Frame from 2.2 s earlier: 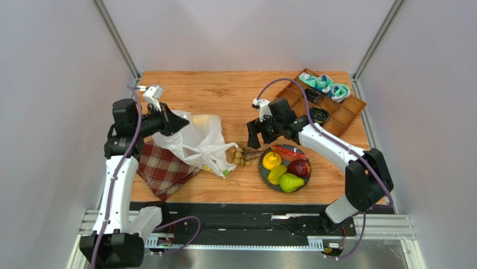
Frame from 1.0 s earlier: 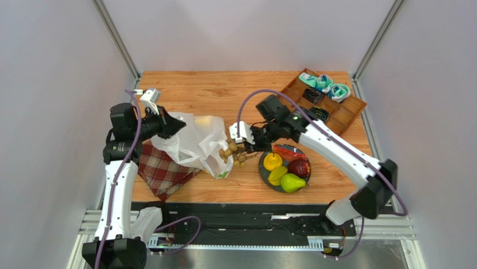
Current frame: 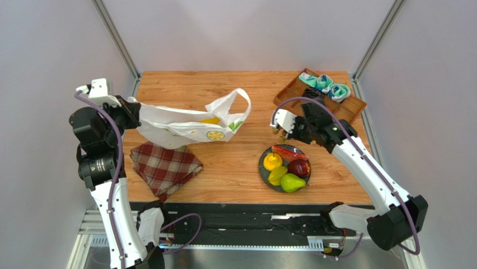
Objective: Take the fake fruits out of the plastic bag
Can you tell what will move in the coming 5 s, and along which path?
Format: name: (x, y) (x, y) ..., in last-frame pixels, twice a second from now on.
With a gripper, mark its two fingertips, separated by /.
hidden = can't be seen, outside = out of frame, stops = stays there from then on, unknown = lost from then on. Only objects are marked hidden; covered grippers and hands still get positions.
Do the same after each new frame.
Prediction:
white plastic bag: (191, 124) (193, 135) (193, 136) (196, 140) (200, 144) (199, 146) (195, 147) (196, 150) (198, 153) (193, 152) (188, 150)
brown longan bunch: (282, 135) (285, 147) (288, 161) stops
yellow mango: (210, 121) (202, 124) (201, 124) (202, 125) (202, 125) (204, 128) (211, 133) (213, 133) (214, 133) hidden hidden
robot's left gripper: (139, 103)/(139, 103) (150, 102)/(150, 102) (153, 105)/(153, 105) (161, 111)/(161, 111) (171, 129)/(171, 129) (171, 137)/(172, 137) (172, 133)/(181, 142) (202, 141)/(202, 141) (211, 143)/(211, 143) (211, 150)/(211, 150) (206, 138)/(211, 154)
robot's right gripper: (297, 133)/(297, 132) (300, 148)/(300, 147) (301, 166)/(303, 159) (293, 157)/(298, 139) (236, 152)/(239, 128) (230, 132)/(230, 132) (216, 111)/(216, 111) (218, 113)/(218, 113) (216, 109)/(216, 109) (219, 117)/(219, 117) (221, 125)/(221, 125)

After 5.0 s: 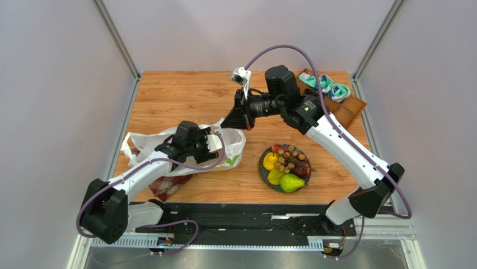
white plastic bag: (188, 151) (204, 148) (208, 143) (211, 141) (214, 148) (211, 153) (192, 157) (188, 163) (189, 169) (190, 167) (188, 163)
yellow mango: hidden (224, 144) (228, 141) (236, 144) (236, 142) (229, 144) (208, 153) hidden (211, 143) stops
robot's left gripper: (206, 138)/(211, 154) (215, 134)/(217, 149) (215, 144)/(215, 144) (191, 144)/(191, 144) (193, 150)/(199, 167) (173, 161)/(180, 177) (141, 158)/(156, 175) (190, 162)/(192, 177) (197, 160)/(197, 170) (189, 146)/(190, 150) (205, 165)/(205, 165)
robot's right gripper: (221, 125)/(221, 125) (219, 131)/(219, 131) (222, 129)/(222, 129) (236, 146)/(236, 145) (240, 153)/(240, 153) (233, 146)/(233, 146) (221, 144)/(221, 144) (226, 147)/(226, 147) (209, 128)/(209, 128) (207, 127)/(207, 126) (204, 120)/(204, 120)

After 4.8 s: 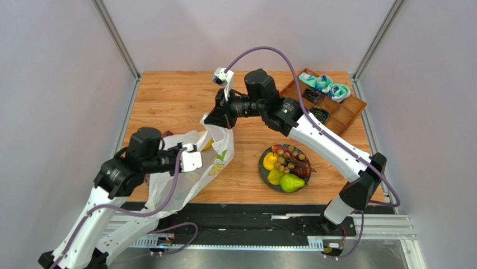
white plastic bag: (189, 165) (186, 161) (183, 157) (194, 163) (203, 158) (210, 150) (216, 149) (216, 148) (215, 145) (218, 146) (220, 143)
yellow mango: (207, 145) (210, 144) (213, 143) (221, 145) hidden hidden hidden hidden (239, 138) (241, 135) (239, 134)
robot's left gripper: (199, 159)/(199, 159) (203, 161)/(203, 161) (199, 161)/(199, 161) (205, 152)/(207, 164) (217, 141)/(216, 159) (225, 134)/(224, 151) (230, 137)/(227, 153) (231, 142)/(230, 145) (219, 143)/(219, 144) (176, 119)/(191, 141) (176, 142)/(186, 153)
robot's right gripper: (205, 121)/(205, 121) (206, 116)/(206, 115) (211, 120)/(211, 120) (225, 142)/(225, 142) (226, 148)/(226, 147) (225, 149)/(225, 149) (225, 151)/(225, 151) (225, 151)/(225, 151) (229, 150)/(229, 150) (255, 143)/(255, 142) (256, 141)/(256, 141)

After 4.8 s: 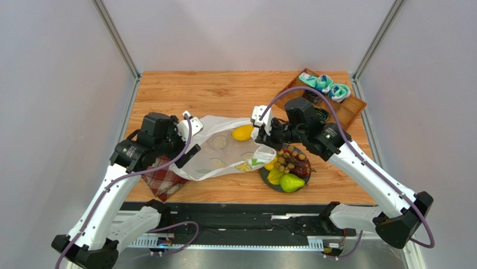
white plastic bag: (222, 147) (215, 135) (209, 141) (217, 158) (220, 162) (223, 164) (220, 163) (208, 165) (193, 171) stops
yellow mango: (244, 133) (229, 136) (190, 141) (212, 140) hidden hidden hidden (204, 172) hidden (208, 157) hidden
red plaid cloth: (164, 167) (165, 168) (165, 169) (164, 169) (164, 169) (164, 169) (163, 168) (162, 164) (160, 161) (154, 159) (154, 159)
robot's left gripper: (177, 137)/(191, 155) (175, 125)/(175, 125) (179, 170)/(179, 170) (189, 158)/(189, 158) (188, 158)/(188, 158) (189, 150)/(189, 150) (191, 142)/(191, 142) (183, 157)/(183, 157) (157, 178)/(157, 178) (153, 176)/(153, 176) (158, 182)/(158, 182)
robot's right gripper: (255, 141)/(256, 141) (248, 113)/(248, 112) (272, 144)/(278, 135) (237, 148)/(240, 119) (207, 156)/(207, 155) (202, 165)/(202, 165) (207, 166)/(207, 166) (205, 177)/(204, 156) (195, 176)/(193, 154) (191, 168)/(189, 156) (192, 161)/(192, 161)

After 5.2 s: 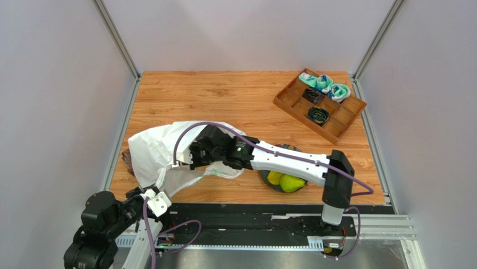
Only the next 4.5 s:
white plastic bag: (182, 153) (201, 173) (201, 173) (202, 173) (209, 159) (202, 119) stops
brown longan bunch: hidden (290, 159) (290, 159) hidden (290, 159) (290, 159) (286, 164) stops
yellow mango: hidden (221, 182) (217, 183) (214, 175) (228, 150) (282, 139) (287, 151) (287, 159) (296, 159) (297, 159)
robot's left gripper: (160, 182)/(160, 182) (159, 181)/(159, 181) (160, 182)/(160, 182) (163, 183)/(163, 183) (172, 157)/(172, 157) (167, 82)/(167, 82) (174, 109)/(186, 119) (175, 114)/(186, 123) (176, 115)/(187, 124) (176, 115)/(189, 126)
robot's right gripper: (187, 157)/(187, 157) (206, 179)/(205, 174) (224, 190)/(221, 171) (224, 184)/(221, 171) (226, 163)/(224, 146) (291, 149)/(296, 134) (299, 161)/(305, 149) (293, 171)/(298, 160) (290, 168)/(299, 151) (288, 163)/(298, 146)

